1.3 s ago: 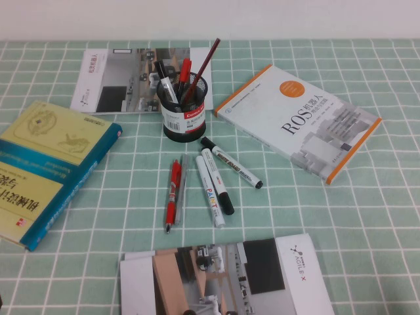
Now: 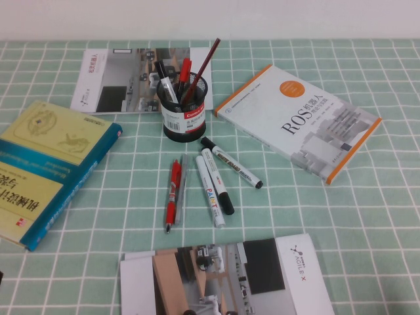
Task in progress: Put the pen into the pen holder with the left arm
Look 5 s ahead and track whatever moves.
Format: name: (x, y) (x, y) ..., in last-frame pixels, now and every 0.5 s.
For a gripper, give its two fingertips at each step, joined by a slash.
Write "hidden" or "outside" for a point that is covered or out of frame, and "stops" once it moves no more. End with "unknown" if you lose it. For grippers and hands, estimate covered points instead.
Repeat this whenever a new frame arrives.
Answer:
red gel pen: (173, 196) (173, 196) (173, 196) (173, 196) (172, 196) (167, 196) (163, 197) (171, 156) (169, 35) (156, 58) (151, 33)
black robot gripper: outside (3, 273)/(18, 261) (69, 232)/(85, 225) (133, 200)/(150, 197) (158, 195)/(177, 195) (152, 198)/(173, 199) (159, 198)/(168, 199) (165, 157)/(175, 158) (163, 37)/(175, 37) (151, 62)/(161, 60) (146, 30)/(157, 28)

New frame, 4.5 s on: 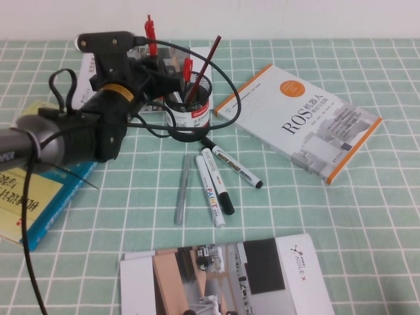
red gel pen: (156, 58) (151, 33) (164, 62) (174, 87) (175, 93) stops
black robot gripper: (151, 62)/(161, 60) (146, 30)/(157, 28) (156, 53)/(168, 50) (157, 67)/(172, 65) (108, 51)/(137, 50) (26, 155)/(53, 148) outside outside outside outside outside

